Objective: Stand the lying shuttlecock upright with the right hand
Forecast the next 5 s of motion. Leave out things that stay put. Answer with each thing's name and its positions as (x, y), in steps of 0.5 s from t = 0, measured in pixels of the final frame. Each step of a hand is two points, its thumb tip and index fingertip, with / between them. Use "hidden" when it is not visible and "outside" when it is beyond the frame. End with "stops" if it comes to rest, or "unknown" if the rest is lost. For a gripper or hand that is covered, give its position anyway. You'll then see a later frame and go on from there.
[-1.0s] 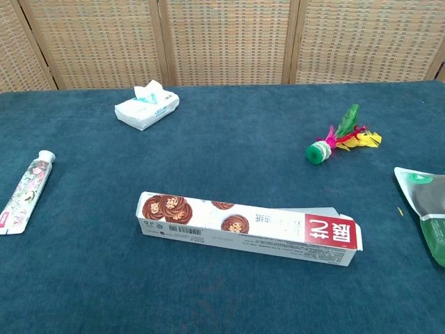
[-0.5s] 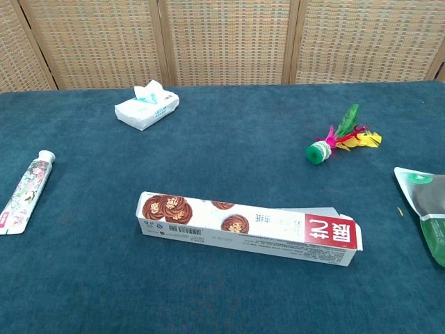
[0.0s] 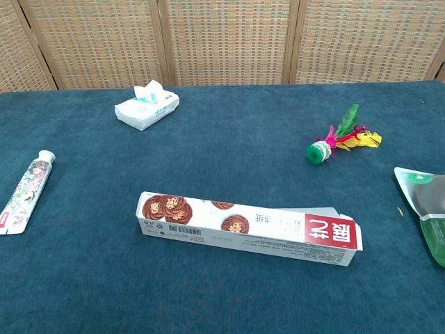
right robot hand: outside (408, 110)/(388, 43) (378, 114)/(364, 72) (366, 135)/(356, 105) (362, 148)/(351, 120) (358, 145)/(349, 124) (359, 135)/(351, 117) (360, 130)/(352, 119) (361, 132)/(351, 124) (365, 135)/(357, 127) (361, 142)/(354, 128)

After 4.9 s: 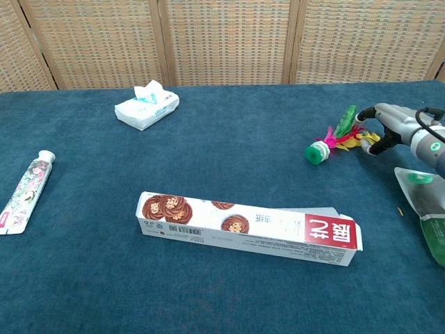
colorful feather shuttlecock: (339, 140) (339, 141) (340, 138) (347, 128) (370, 105) (393, 102) (403, 111) (403, 119) stops
right robot hand: (362, 141)/(354, 128) (358, 144)/(353, 130) (360, 137)/(356, 127) (365, 122)/(363, 114) (385, 96)/(380, 88) (406, 92)/(400, 86) (416, 100)/(410, 94) (414, 115)/(407, 102) (424, 115)/(407, 79) outside outside

